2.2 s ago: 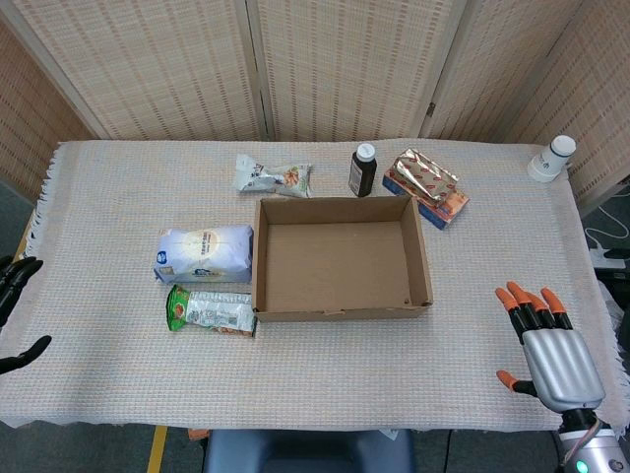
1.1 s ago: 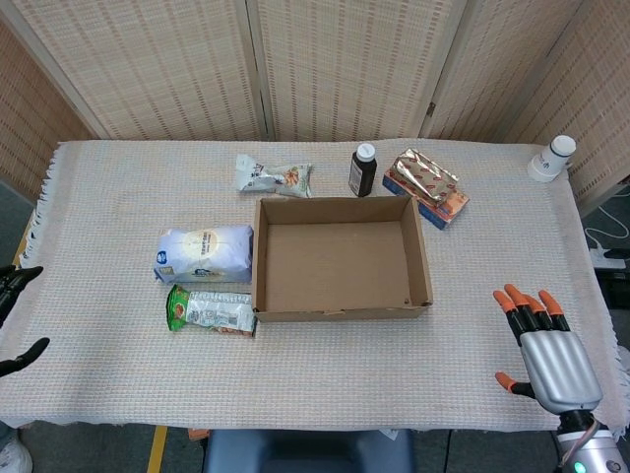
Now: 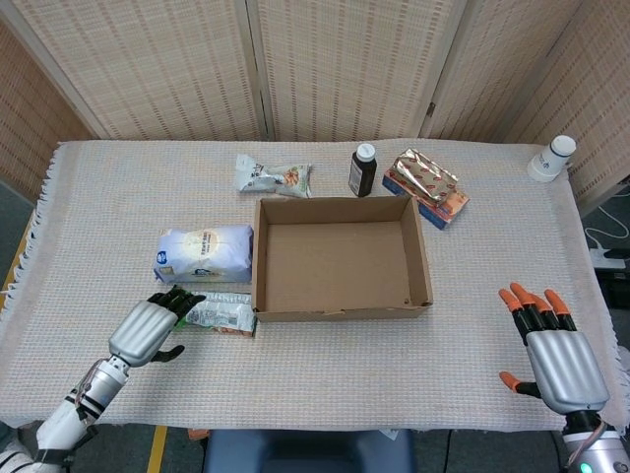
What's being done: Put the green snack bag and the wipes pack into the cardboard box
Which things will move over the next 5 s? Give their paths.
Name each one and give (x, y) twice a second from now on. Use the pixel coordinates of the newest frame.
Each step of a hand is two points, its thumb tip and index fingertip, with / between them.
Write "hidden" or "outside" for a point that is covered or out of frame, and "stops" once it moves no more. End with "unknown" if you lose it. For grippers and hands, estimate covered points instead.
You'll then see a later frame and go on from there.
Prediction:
green snack bag: (211, 310) (211, 310) (211, 310) (211, 310) (207, 310) (195, 313) (211, 301) (277, 264) (325, 243) (340, 260) (339, 293)
left robot hand: (183, 348)/(206, 298) (193, 334)/(218, 289) (196, 328)/(219, 286) (199, 330)/(221, 290) (196, 327)/(215, 292) (180, 328)/(197, 294) (188, 318)/(210, 280) (250, 284)/(277, 246) (300, 261)/(325, 219) (317, 247)/(340, 193) (277, 249)/(303, 187)
right robot hand: (501, 373)/(500, 291) (504, 371)/(505, 289) (508, 369)/(510, 286) (510, 366)/(514, 284) (512, 365)/(517, 282) (512, 365)/(516, 283) (511, 366)/(516, 283) (517, 365)/(523, 281) (523, 364)/(532, 280) stops

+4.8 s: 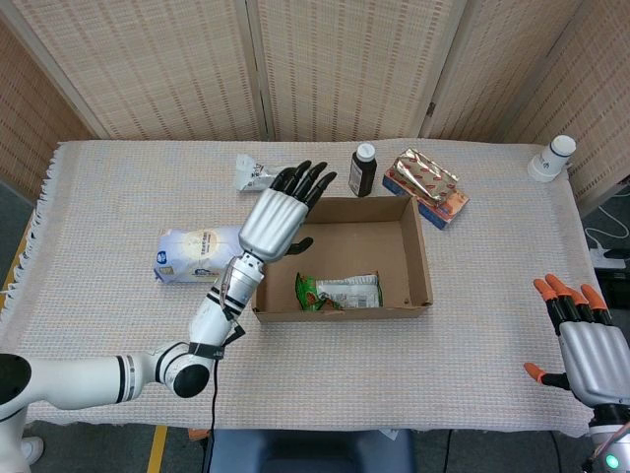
pale blue wipes pack: (204, 254) (204, 254) (204, 254) (204, 254) (202, 247) (195, 219) (240, 203) (325, 229) (358, 234) (352, 241) (349, 247)
left robot hand: (312, 239)/(336, 174) (224, 264)/(253, 206) (205, 282)/(231, 228) (195, 276)/(213, 225) (189, 267)/(203, 220) (177, 238)/(192, 191) (217, 223)/(240, 173) (299, 249)/(325, 199) (327, 256)/(348, 202) (301, 248)/(326, 185) (211, 238)/(233, 171)

